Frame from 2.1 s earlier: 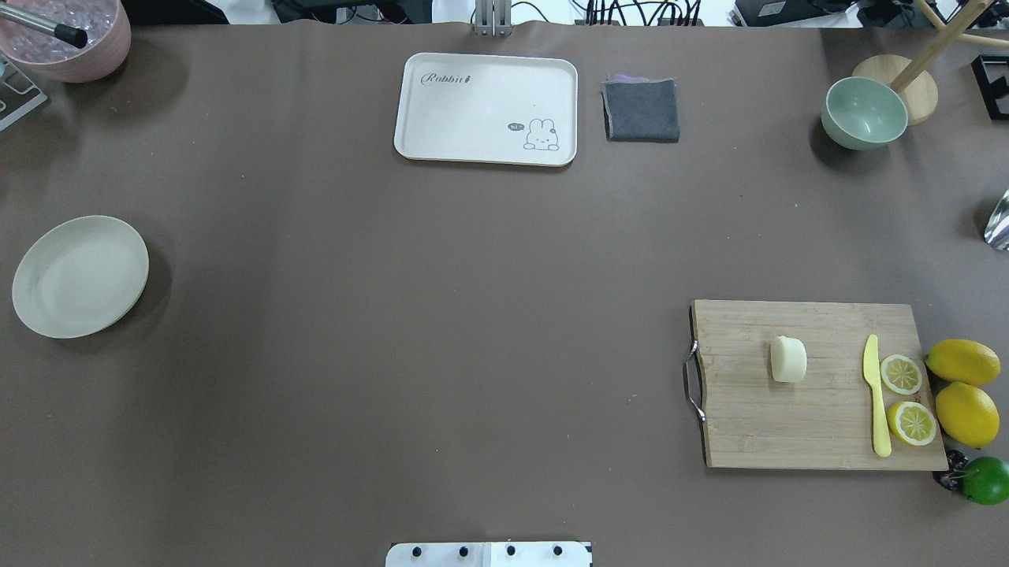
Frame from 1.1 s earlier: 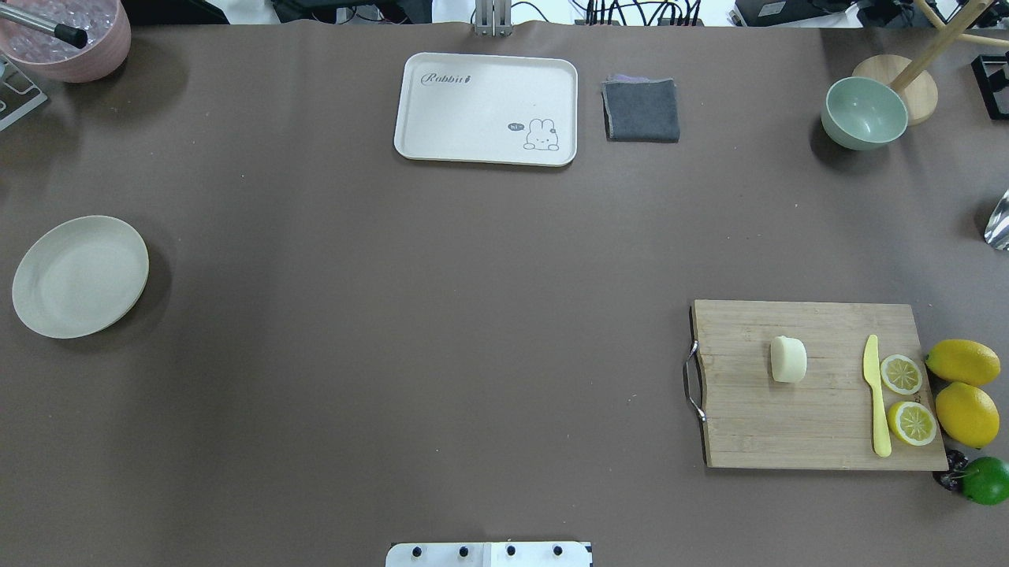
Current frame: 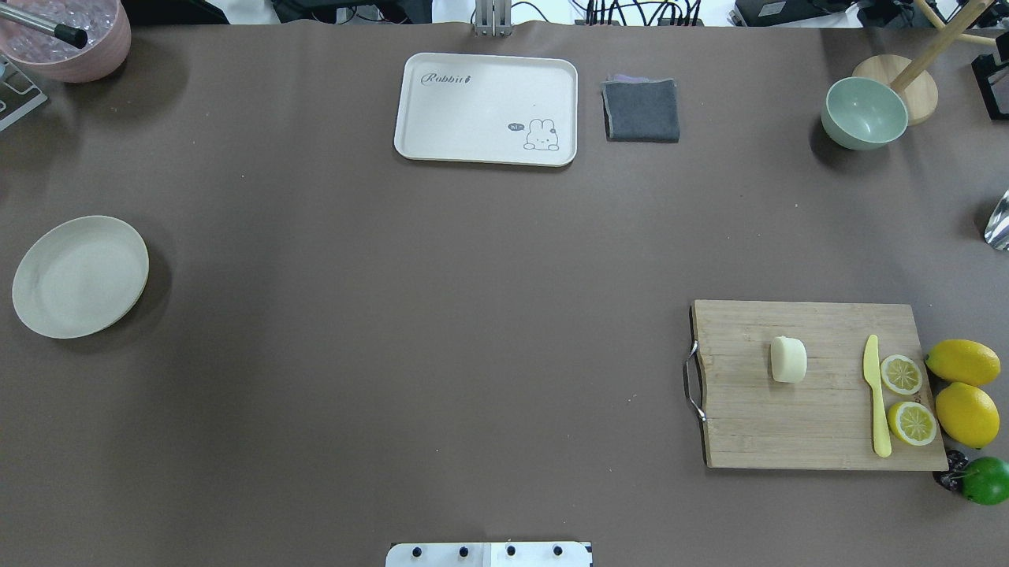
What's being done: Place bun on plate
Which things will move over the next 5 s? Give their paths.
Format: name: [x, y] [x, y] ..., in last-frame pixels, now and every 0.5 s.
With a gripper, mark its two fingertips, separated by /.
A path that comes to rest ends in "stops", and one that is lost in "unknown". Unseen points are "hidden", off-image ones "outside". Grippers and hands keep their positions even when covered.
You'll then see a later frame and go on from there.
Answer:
round white plate: [80, 277] [80, 277] [80, 277] [80, 277] [80, 277] [80, 277] [91, 270] [111, 226] [193, 213] [330, 204] [392, 241]
robot's left gripper: outside outside outside/[25, 215] [8, 218]/[49, 233] [27, 232]/[60, 244] [33, 239]/[61, 251] [51, 246]/[56, 248] [55, 206]/[57, 207] [123, 163]/[125, 163] [266, 193]/[269, 193] [387, 257]/[389, 257]
robot's right gripper: [989, 68]/outside [979, 66]/outside [978, 56]/outside [975, 50]/outside [975, 48]/outside [977, 45]/outside [978, 41]/outside [971, 42]/outside [943, 46]/outside [917, 55]/[983, 42] [920, 66]/[985, 54]

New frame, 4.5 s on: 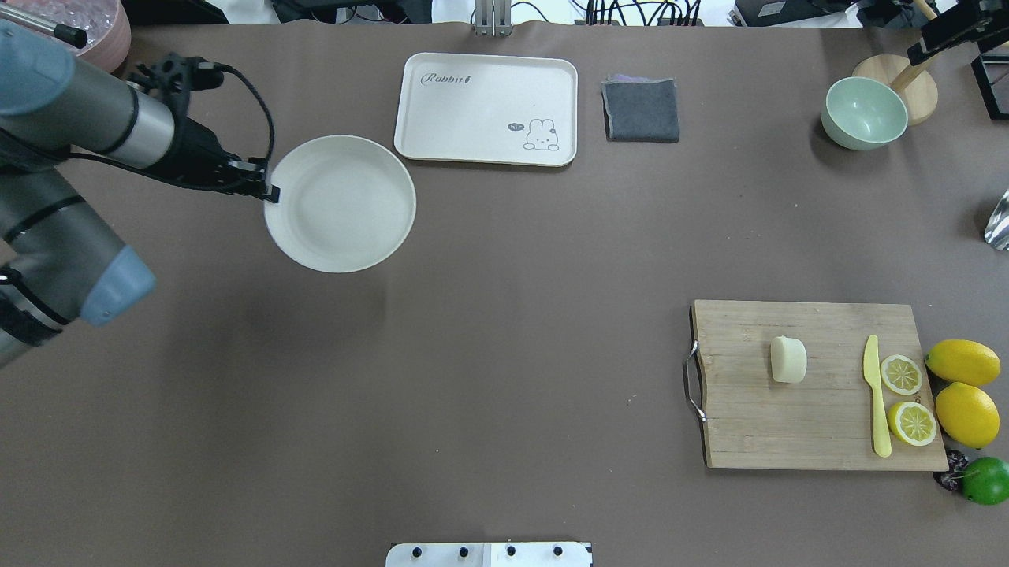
round white plate: [339, 203] [396, 243] [452, 283] [480, 302] stops
robot's left gripper: [277, 196]/[279, 196] [392, 262]/[395, 262] [412, 290]/[437, 292] [358, 226]/[411, 226] [248, 139]/[301, 143] [186, 108]/[239, 117] [130, 72]/[184, 90] [123, 81]/[177, 100] [122, 77]/[176, 96] [98, 92]/[154, 112] [90, 90]/[146, 109]
robot's right gripper: [917, 55]/[982, 43] [920, 67]/[985, 55] [930, 80]/[995, 69] [918, 80]/[983, 68] [857, 117]/[913, 103] [819, 200]/[871, 183] [802, 243]/[857, 230] [755, 295]/[812, 284] [777, 337]/[837, 327] [767, 350]/[829, 341] [765, 348]/[820, 341]

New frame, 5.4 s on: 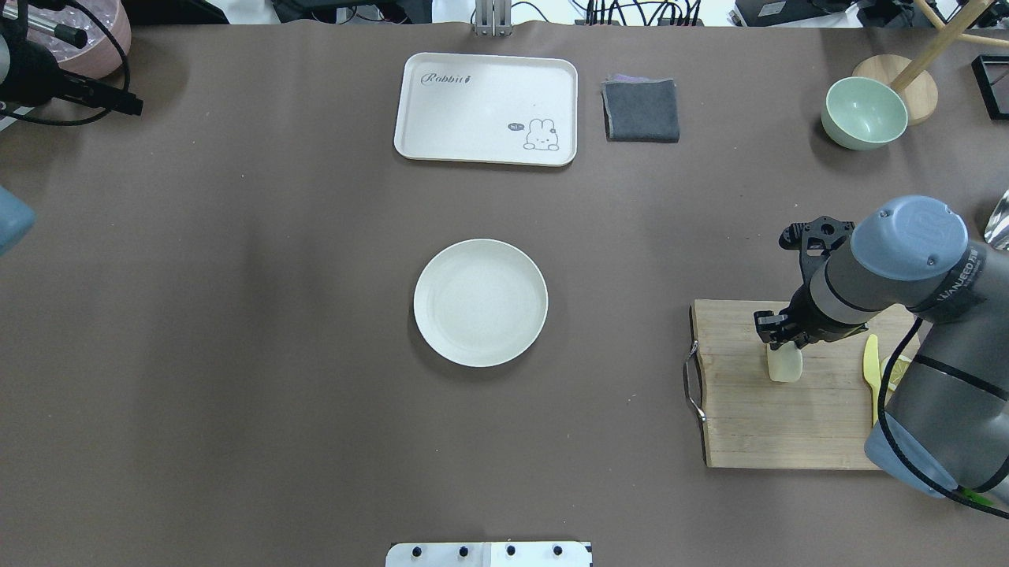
white steamed bun: [784, 359] [771, 327] [717, 281] [636, 257] [557, 264] [515, 281] [506, 282] stops
robot's left gripper: [82, 90]/[139, 107] [77, 91]/[135, 105] [80, 92]/[138, 106] [113, 103]/[169, 119] [130, 110]/[184, 127] [117, 102]/[173, 119] [108, 100]/[165, 117] [93, 93]/[151, 109] [25, 61]/[86, 70] outside/[8, 35] outside
robot's right gripper: [774, 342]/[800, 342] [775, 317]/[782, 317] [732, 264]/[737, 264] [642, 231]/[646, 231] [560, 245]/[565, 245] [515, 264]/[519, 263] [492, 263]/[513, 262] [473, 256]/[533, 255] [571, 191]/[632, 193] [708, 128]/[769, 123] [848, 105]/[910, 91]

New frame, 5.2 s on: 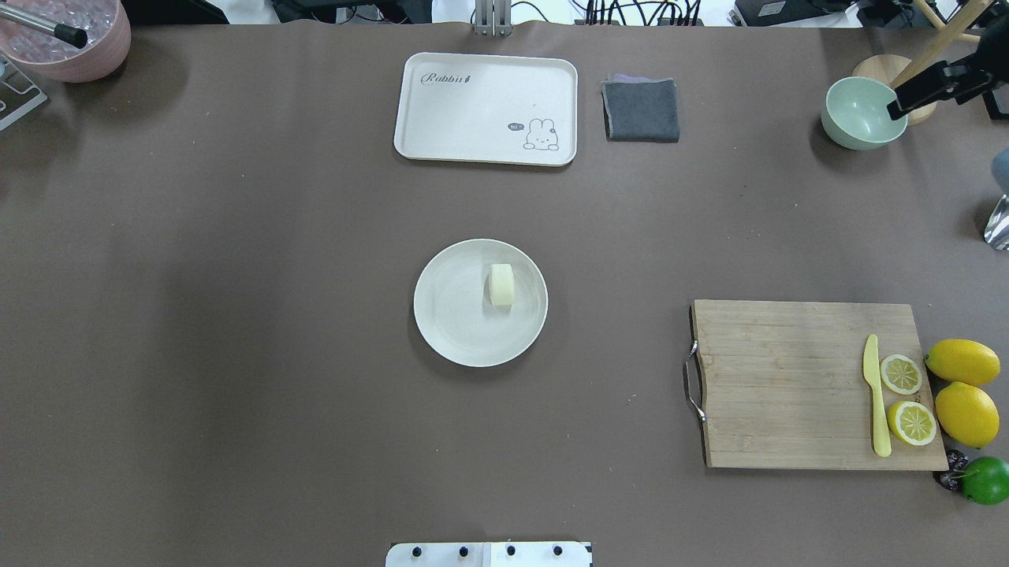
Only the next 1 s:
robot's right gripper: [894, 110]/[957, 95] [974, 112]/outside [990, 99]/outside

